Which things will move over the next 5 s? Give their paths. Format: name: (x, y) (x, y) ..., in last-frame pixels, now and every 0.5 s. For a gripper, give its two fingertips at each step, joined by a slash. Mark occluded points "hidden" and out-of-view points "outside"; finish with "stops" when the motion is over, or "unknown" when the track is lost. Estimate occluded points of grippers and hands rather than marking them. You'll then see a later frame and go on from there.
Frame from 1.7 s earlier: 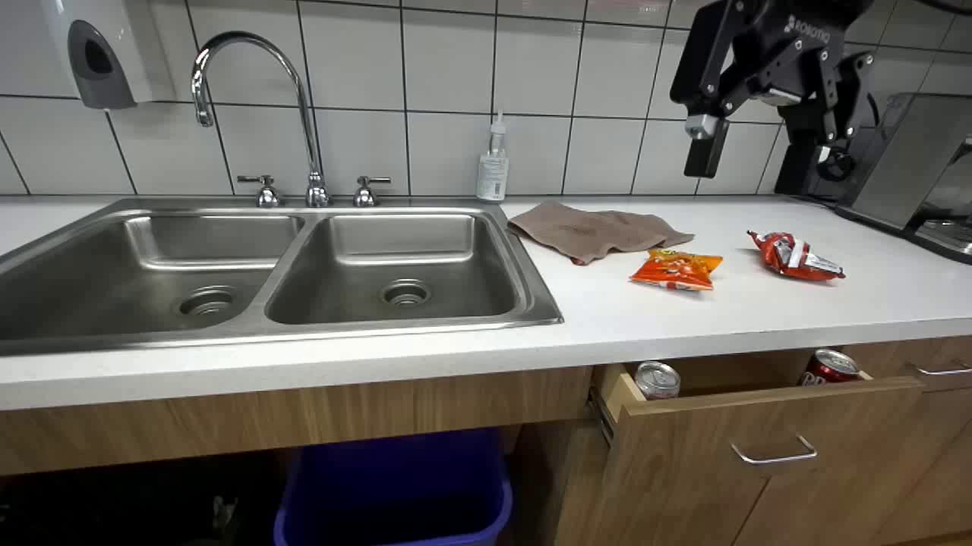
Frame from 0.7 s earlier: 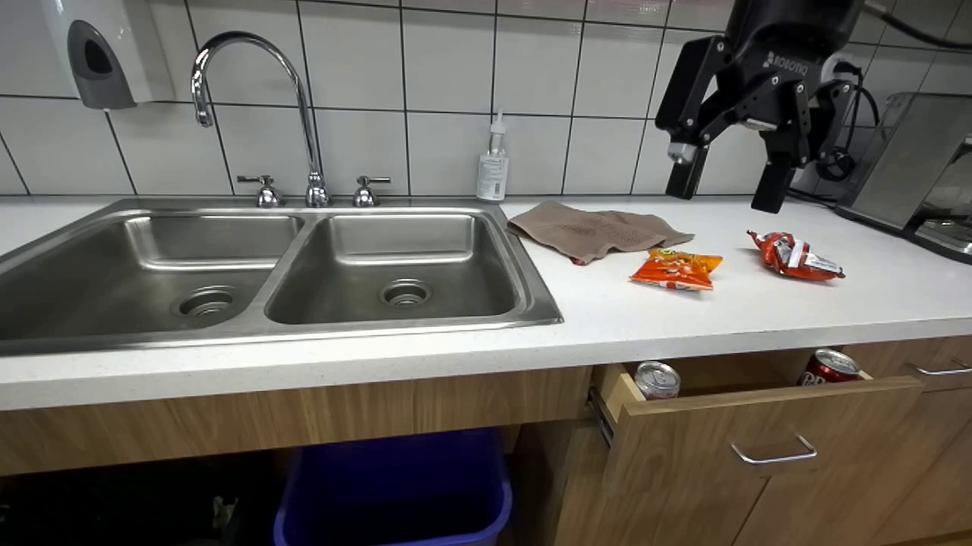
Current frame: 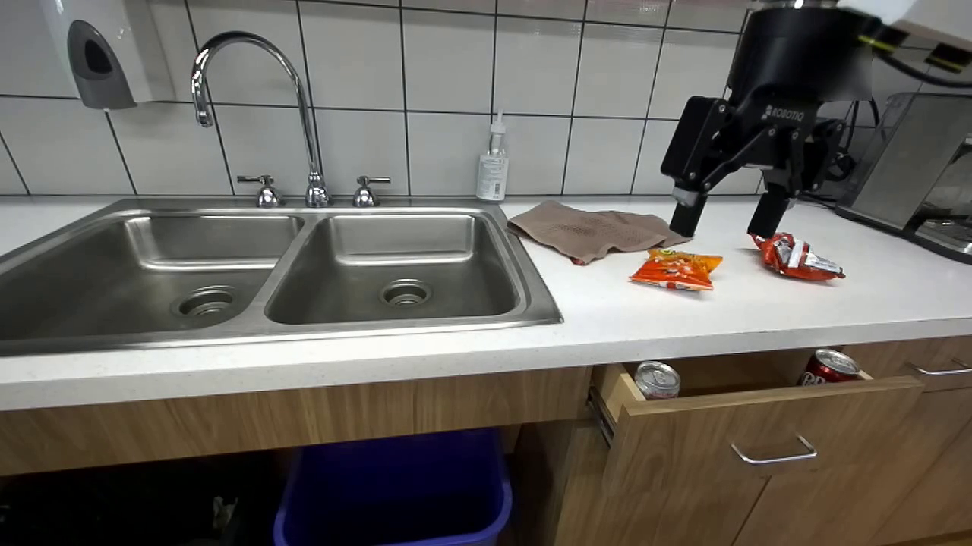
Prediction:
gripper: (752, 233)/(683, 234) (766, 257)/(701, 264) (789, 279)/(723, 286) (806, 296)/(737, 299) (831, 309)/(758, 307) (841, 329)/(767, 325) (839, 357)/(766, 355) (828, 359)/(758, 361) (803, 361)/(737, 366) (783, 373)/(720, 382) (779, 381)/(718, 391)

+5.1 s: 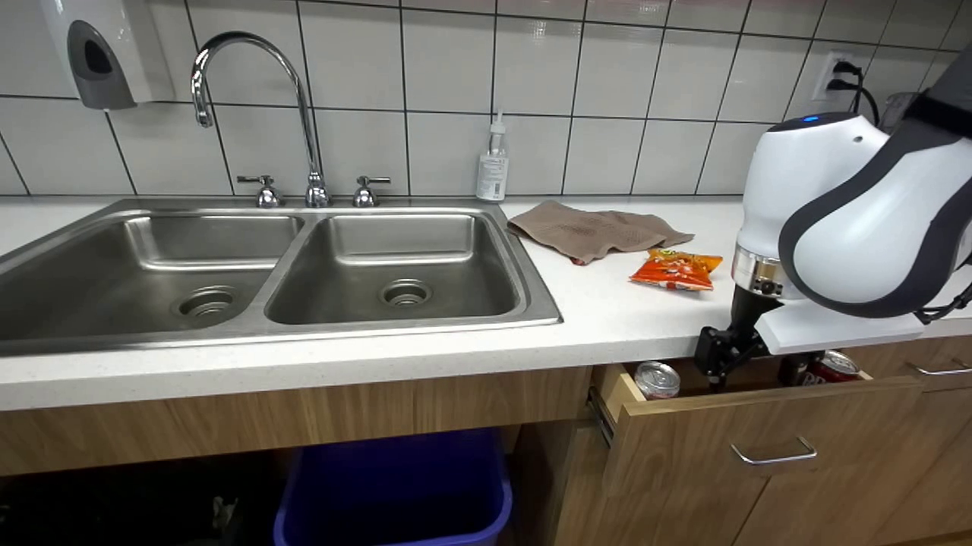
wooden drawer: (747, 406) (747, 406) (750, 409) (759, 420) (771, 433) (783, 447) (789, 454) stops
silver soda can: (653, 390) (653, 390) (655, 393) (666, 407) (687, 433) (707, 459) (718, 473) stops
red Dr Pepper can: (823, 379) (825, 380) (830, 384) (847, 398) (876, 423) (905, 448) (918, 460) stops
gripper: (780, 383)/(718, 393) (779, 384)/(717, 395) (781, 388)/(718, 398) (794, 406)/(729, 416) (819, 429)/(749, 438) (855, 464)/(777, 471) (854, 474)/(770, 475) (820, 416)/(739, 413) (792, 360)/(713, 350) (756, 296)/(684, 282) (755, 301)/(683, 287)

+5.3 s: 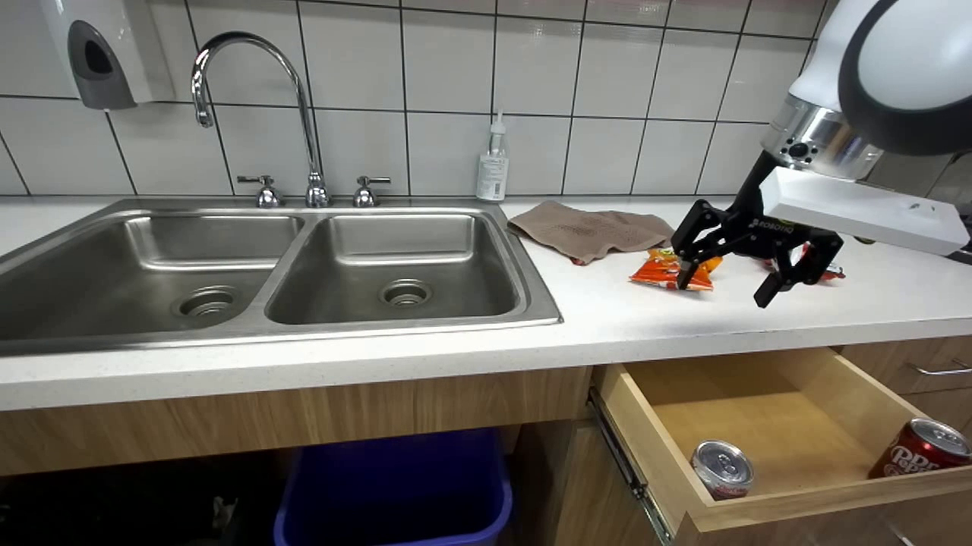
gripper: (754, 300)/(682, 286) (740, 280)/(673, 263) (729, 257)/(665, 239) (706, 239)/(648, 221) (683, 232)/(630, 216) (673, 230)/(622, 219) (671, 232)/(622, 226) (659, 244)/(612, 239) (657, 247)/(611, 242) (655, 250)/(608, 247) (659, 259)/(611, 256)

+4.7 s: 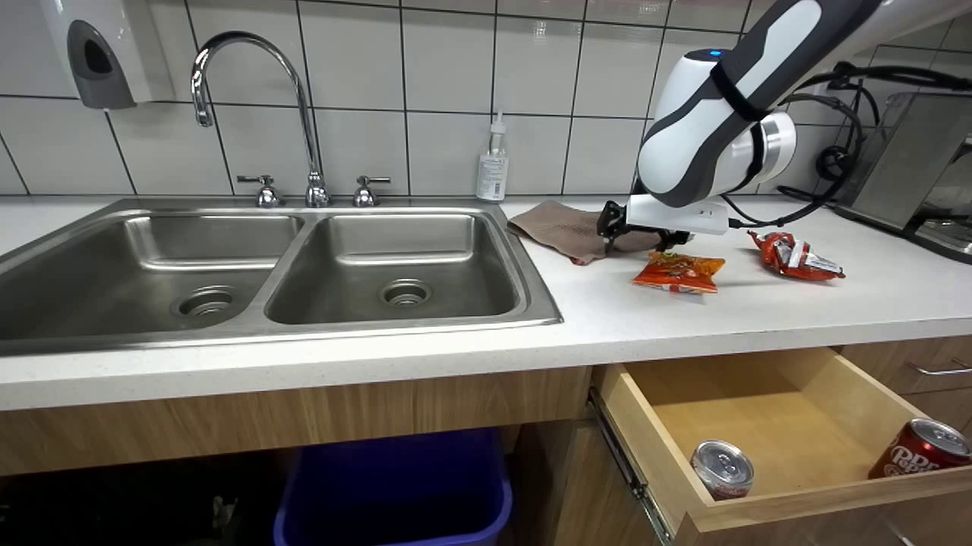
orange snack bag: (680, 273) (685, 281) (691, 292) (695, 299) (700, 302) (715, 311) (737, 324) (756, 417) (762, 458) stops
gripper: (656, 255)/(609, 252) (662, 261)/(613, 258) (674, 270)/(623, 267) (694, 281)/(641, 280) (713, 290)/(657, 291) (731, 296)/(673, 297) (752, 307)/(691, 310) (774, 325)/(710, 327) (791, 327)/(723, 327) (798, 301)/(729, 296) (797, 264)/(730, 257)

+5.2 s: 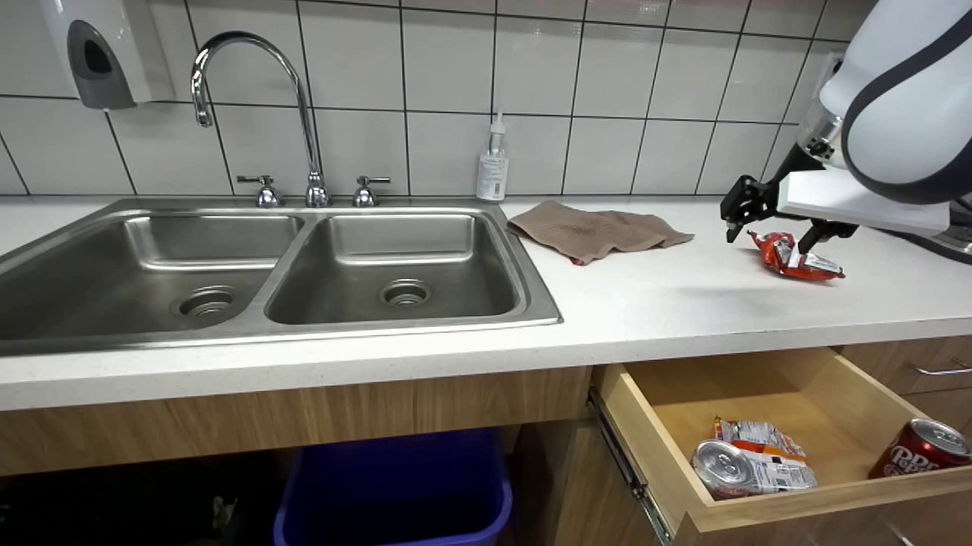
gripper: (798, 247)/(732, 239) (805, 216)/(740, 206) (826, 202)/(761, 191) (832, 202)/(770, 190) (823, 204)/(766, 194) (817, 211)/(763, 200) (802, 229)/(750, 219) (800, 239)/(748, 230) (803, 243)/(750, 235) (798, 248)/(744, 240) (788, 256)/(733, 249)

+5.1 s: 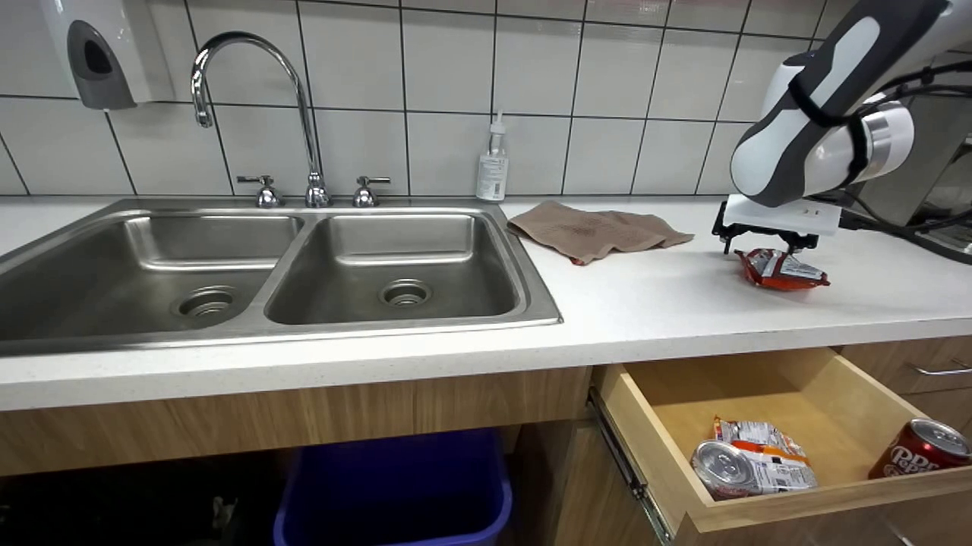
red snack bag: (781, 270) (774, 280) (773, 293) (783, 311) (791, 345) (766, 392) stops
gripper: (785, 259)/(730, 252) (776, 270)/(719, 263) (772, 281)/(713, 273) (779, 295)/(716, 287) (794, 310)/(725, 302) (805, 313)/(731, 306) (804, 314)/(729, 305) (815, 336)/(736, 327) (825, 368)/(741, 360) (799, 381)/(714, 370) (798, 384)/(711, 370)

